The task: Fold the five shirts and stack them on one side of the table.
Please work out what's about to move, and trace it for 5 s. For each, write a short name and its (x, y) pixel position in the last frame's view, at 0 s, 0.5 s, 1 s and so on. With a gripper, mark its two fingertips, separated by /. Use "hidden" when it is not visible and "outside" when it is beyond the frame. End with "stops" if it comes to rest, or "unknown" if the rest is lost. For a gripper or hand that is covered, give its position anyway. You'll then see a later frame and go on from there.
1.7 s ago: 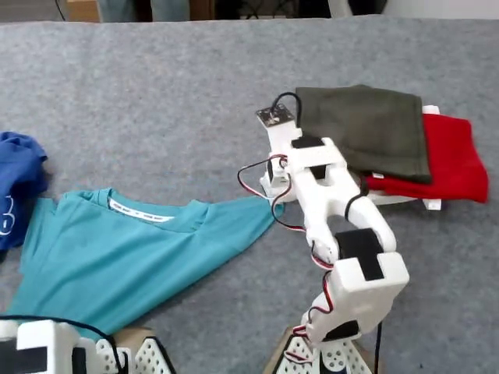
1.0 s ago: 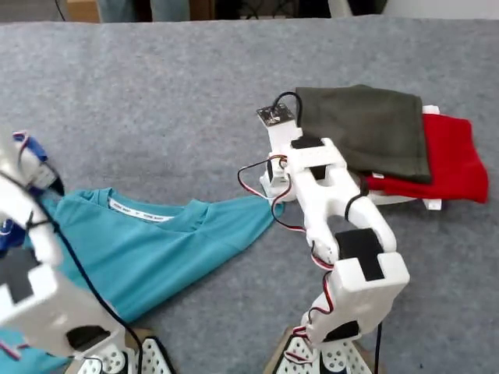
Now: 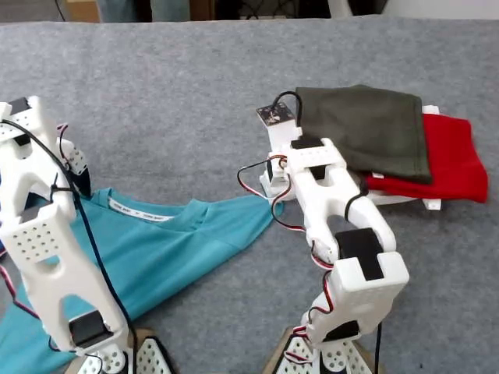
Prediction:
teal printed T-shirt: (105, 265) (105, 265) (105, 265) (104, 263) (106, 234) (140, 172) (193, 152) (230, 197) (211, 188) (195, 171) (188, 153)
left gripper: (90, 199)/(68, 209) (87, 204)/(72, 210) (85, 209)/(76, 212) (76, 200)/(70, 202) (57, 149)/(51, 152) (27, 111)/(21, 115) (5, 103)/(1, 107) outside outside (50, 106)/(44, 109) (65, 87)/(59, 90)
right gripper: (274, 199)/(281, 199) (274, 199)/(281, 199) (274, 199)/(281, 199) (274, 199)/(281, 199) (267, 167)/(273, 165) (299, 86)/(308, 83) (379, 35)/(392, 32) (443, 46)/(461, 46) (337, 20)/(349, 19) (261, 3)/(269, 1) (251, 3)/(259, 1)

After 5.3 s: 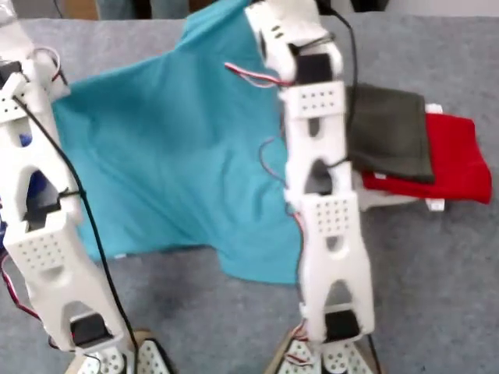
teal printed T-shirt: (184, 146) (194, 177) (199, 190) (199, 199) (201, 203) (202, 205) (202, 205) (201, 204) (201, 204) stops
left gripper: (68, 86)/(62, 89) (87, 158)/(80, 162) (94, 209)/(88, 212) (94, 240)/(87, 243) (94, 248)/(87, 251) (106, 248)/(81, 250) (106, 233)/(80, 235) (104, 215)/(81, 218) (101, 197)/(82, 201) (96, 199)/(81, 202) (89, 205)/(80, 208)
right gripper: (254, 4)/(262, 2) (264, 68)/(271, 66) (269, 120)/(276, 117) (294, 195)/(302, 194) (309, 227)/(327, 222) (294, 232)/(313, 224) (280, 241)/(296, 233) (268, 251)/(281, 246) (257, 262)/(265, 258) (259, 221)/(267, 218) (265, 166)/(272, 164)

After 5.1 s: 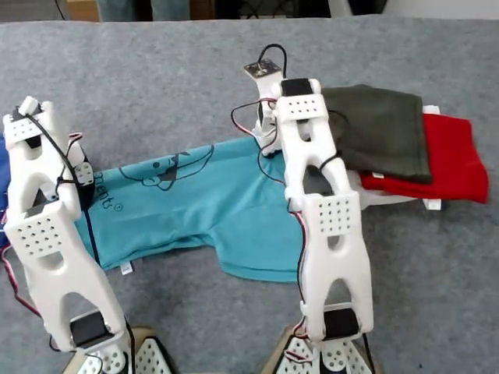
teal printed T-shirt: (196, 205) (196, 205) (196, 205) (196, 205) (195, 206) (195, 206) (195, 206) (195, 206) (194, 205) (191, 204) (183, 201)
left gripper: (88, 206)/(80, 209) (76, 195)/(68, 198) (83, 227)/(75, 230) (94, 258)/(86, 261) (85, 243)/(78, 246) (78, 227)/(71, 230) (79, 228)/(72, 230) (80, 232)/(73, 235) (82, 236)/(75, 239) stops
right gripper: (267, 155)/(274, 153) (273, 135)/(280, 134) (267, 143)/(274, 142) (265, 147)/(272, 145) (272, 145)/(279, 143) (274, 195)/(284, 193) (269, 252)/(276, 242) (261, 286)/(264, 266) (257, 277)/(260, 263) (254, 257)/(257, 250) (246, 208)/(249, 201)

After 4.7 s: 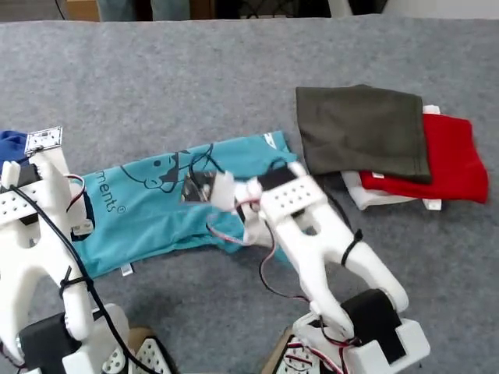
teal printed T-shirt: (187, 203) (181, 200) (181, 200) (181, 200) (181, 200) (179, 201) (170, 204) (167, 200) (199, 197) (219, 189) (219, 188)
left gripper: (83, 238)/(76, 240) (83, 236)/(76, 238) (83, 236)/(76, 238) (82, 223)/(64, 230) (81, 218)/(56, 228) (79, 225)/(61, 231) (68, 225)/(61, 227) (73, 203)/(67, 206) (160, 182)/(154, 184) (259, 171)/(252, 172) (222, 130)/(211, 133)
right gripper: (257, 235)/(260, 229) (239, 189)/(242, 183) (232, 178)/(236, 168) (243, 188)/(245, 167) (248, 203)/(250, 176) (245, 216)/(248, 191) (245, 203)/(248, 180) (260, 153)/(270, 136) (351, 97)/(369, 84) (392, 96)/(411, 83) (351, 100)/(368, 88)

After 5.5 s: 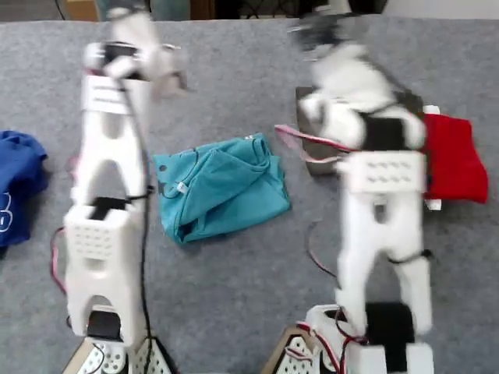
left gripper: (186, 89)/(170, 93) (156, 133)/(143, 138) (126, 177)/(117, 182) (108, 203)/(101, 208) (108, 203)/(101, 208) (108, 203)/(101, 208) (108, 203)/(101, 208) (108, 203)/(101, 208) (120, 194)/(113, 198) (152, 171)/(145, 173) (171, 156)/(164, 158)
right gripper: (310, 104)/(326, 93) (266, 128)/(279, 120) (223, 152)/(233, 146) (206, 172)/(214, 168) (228, 186)/(235, 183) (268, 213)/(275, 209) (242, 190)/(250, 186) (268, 221)/(275, 217) (279, 223)/(286, 219) (268, 179)/(275, 176) (265, 146)/(272, 144)

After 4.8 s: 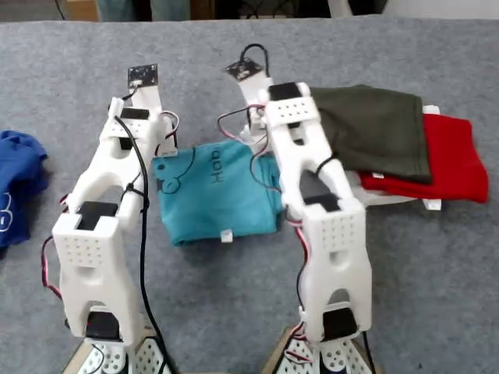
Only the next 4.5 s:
left gripper: (171, 157)/(164, 158) (168, 149)/(161, 151) (162, 151)/(155, 153) (161, 170)/(154, 172) (157, 167)/(150, 169) (133, 158)/(126, 160) (116, 164)/(109, 168) (115, 182)/(108, 186) (123, 178)/(111, 186) (156, 159)/(128, 177)
right gripper: (261, 153)/(268, 150) (266, 139)/(273, 137) (264, 160)/(271, 157) (273, 208)/(281, 204) (290, 224)/(299, 222) (272, 213)/(291, 211) (257, 206)/(292, 208) (250, 207)/(298, 212) (252, 208)/(287, 210) (256, 207)/(274, 208)

